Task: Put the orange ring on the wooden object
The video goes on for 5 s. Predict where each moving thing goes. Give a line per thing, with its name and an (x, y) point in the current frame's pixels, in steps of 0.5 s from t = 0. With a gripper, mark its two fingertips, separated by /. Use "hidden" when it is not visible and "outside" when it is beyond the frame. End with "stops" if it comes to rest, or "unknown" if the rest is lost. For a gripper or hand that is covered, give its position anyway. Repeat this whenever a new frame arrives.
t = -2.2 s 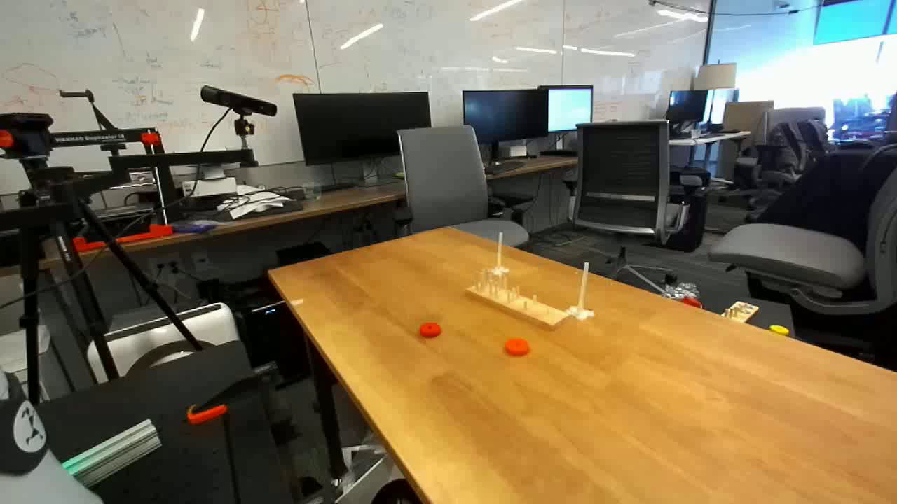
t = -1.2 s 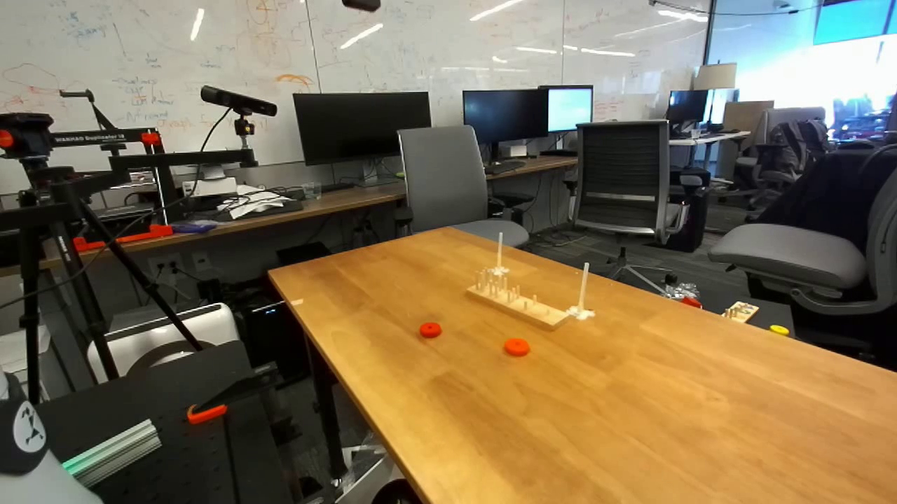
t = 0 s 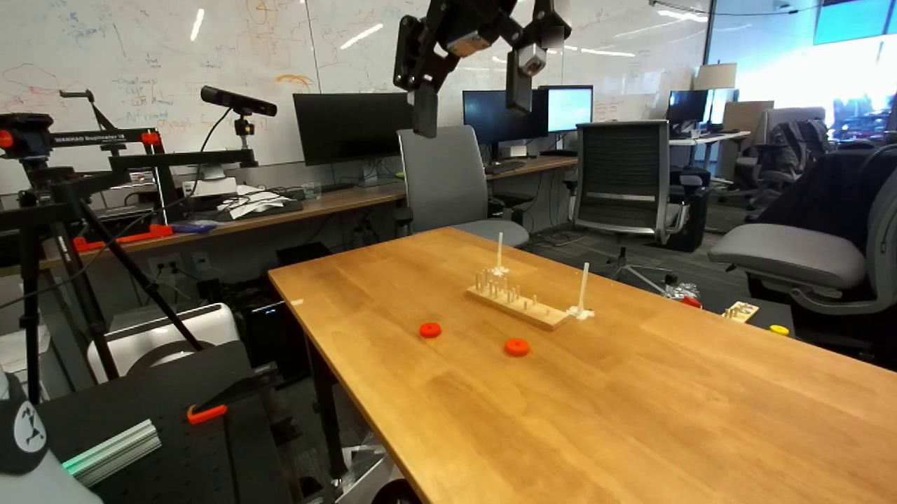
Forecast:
gripper: (521, 111)/(432, 136) (524, 108)/(433, 133) (513, 154)/(428, 167) (512, 203)/(434, 205) (519, 235)/(452, 228) (523, 273)/(473, 258) (540, 290)/(499, 275) (540, 302)/(502, 284) (539, 327)/(505, 305) (541, 349)/(508, 326) (538, 361)/(507, 336)

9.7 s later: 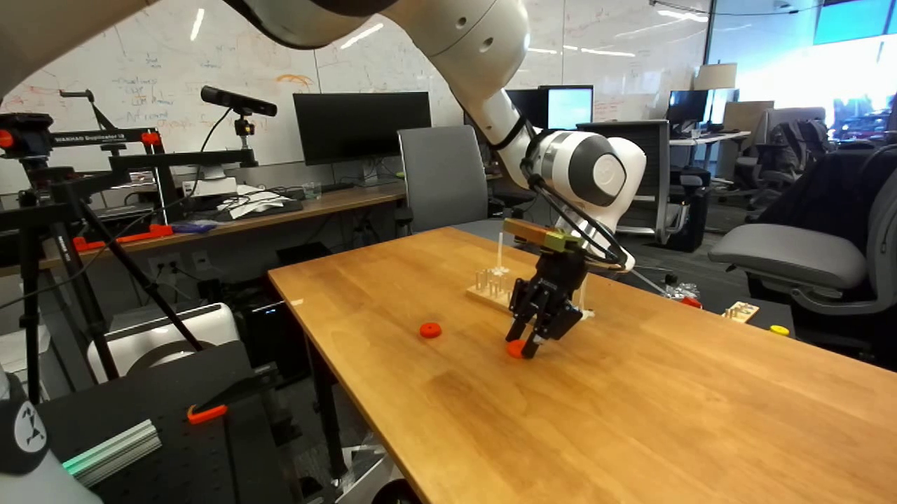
orange ring: (517, 349) (524, 331) (522, 309) (515, 288) (513, 281) (514, 284) (516, 283) (517, 286) (521, 282) (527, 270) (530, 265)
gripper: (527, 356)/(513, 345) (534, 344)/(520, 333) (530, 315)/(517, 306) (520, 290)/(509, 283) (520, 284)/(510, 278) (519, 289)/(510, 283) (522, 286)/(513, 281) (521, 290)/(514, 286) (525, 288)/(519, 283) (534, 273)/(528, 268) (534, 267)/(529, 262)

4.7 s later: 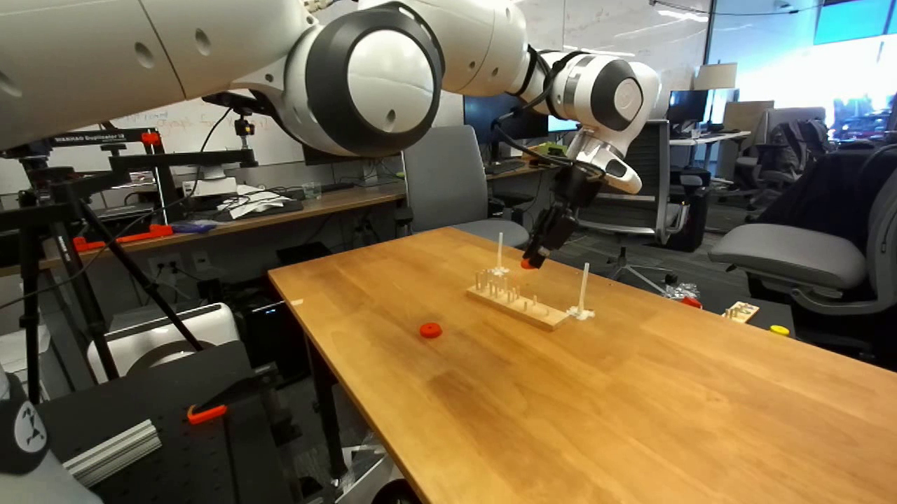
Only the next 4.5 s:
orange ring: (530, 263) (531, 267) (530, 274) (527, 285) (523, 292) (523, 294) (523, 296) (524, 300) (525, 306) (526, 309)
gripper: (535, 268)/(529, 263) (534, 267)/(529, 262) (536, 277)/(531, 272) (531, 292)/(526, 286) (526, 296)/(521, 290) (522, 300)/(517, 294) (525, 300)/(521, 294) (527, 303)/(522, 296) (529, 309)/(524, 303) (533, 309)/(525, 298)

